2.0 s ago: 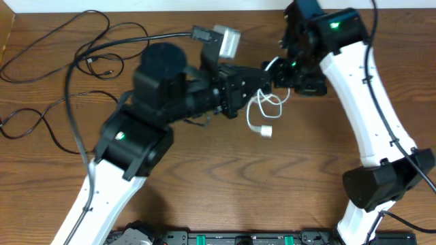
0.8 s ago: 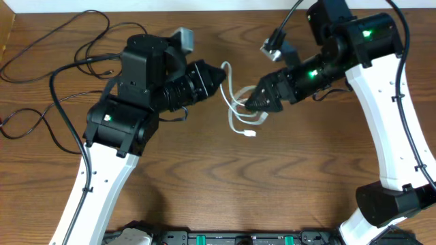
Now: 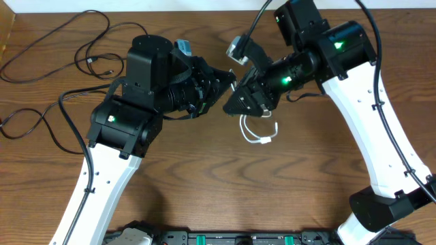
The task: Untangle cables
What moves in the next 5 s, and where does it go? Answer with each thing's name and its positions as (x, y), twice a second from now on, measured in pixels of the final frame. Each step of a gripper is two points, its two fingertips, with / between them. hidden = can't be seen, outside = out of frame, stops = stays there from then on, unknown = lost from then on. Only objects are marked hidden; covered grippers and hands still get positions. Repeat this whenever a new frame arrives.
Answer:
white cable: (253, 117) (233, 114) (228, 114) (227, 117) (226, 117) (228, 113) (205, 112) (163, 113) (121, 115) hidden hidden
left gripper: (234, 76)/(233, 80) (232, 79)/(231, 82) (232, 76)/(229, 82) (232, 72)/(224, 85) (232, 73)/(225, 85) (231, 77)/(228, 83) (201, 83)/(199, 87) (151, 89)/(150, 94) (102, 95)/(101, 102) outside outside
right gripper: (226, 112)/(224, 108) (229, 105)/(227, 102) (230, 104)/(228, 100) (230, 102)/(228, 99) (230, 102)/(228, 98) (229, 101)/(227, 98) (230, 106)/(227, 102) (231, 113)/(227, 108) (233, 120)/(228, 114) (234, 123)/(229, 118) (236, 127)/(230, 121)

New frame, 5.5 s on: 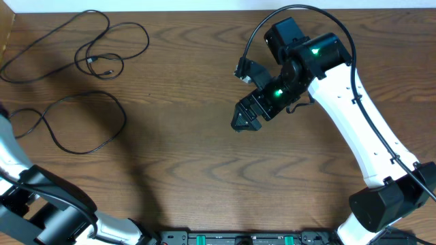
left gripper: outside outside (42, 153)/(39, 156) (54, 162)/(50, 166) (59, 162)/(52, 167) (62, 155)/(52, 164) (62, 137)/(48, 157) (134, 94)/(134, 114) (178, 119)/(174, 147) (128, 145)/(169, 161) (84, 159)/(162, 164)
right gripper: (237, 131)/(232, 125) (235, 134)/(229, 128) (233, 135)/(228, 129) (234, 134)/(228, 129) (234, 134)/(228, 129) (233, 132)/(228, 127) (231, 128)/(226, 122) (240, 123)/(237, 102) (288, 153)/(279, 124) (306, 166)/(298, 135) (310, 170)/(305, 138)

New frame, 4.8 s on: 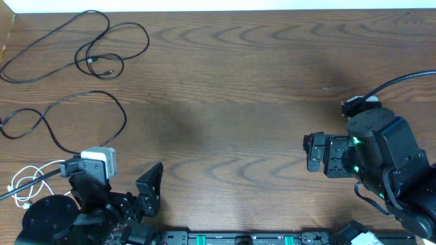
right gripper: (310, 170)/(305, 138) (309, 169)/(305, 137) (316, 166)/(313, 135) (337, 152)/(346, 128) (323, 142)/(364, 136) (320, 138)/(361, 132) (319, 137)/(359, 129) (322, 135)/(363, 131) stops

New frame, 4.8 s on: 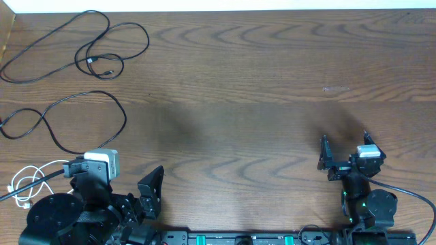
left gripper: (83, 159)/(163, 165) (84, 159)/(163, 166) (114, 144)/(178, 157) (124, 144)/(179, 156) (131, 139)/(172, 145) (137, 137)/(174, 143) (140, 135)/(178, 142) (137, 135)/(173, 139) (132, 135)/(169, 137) stops

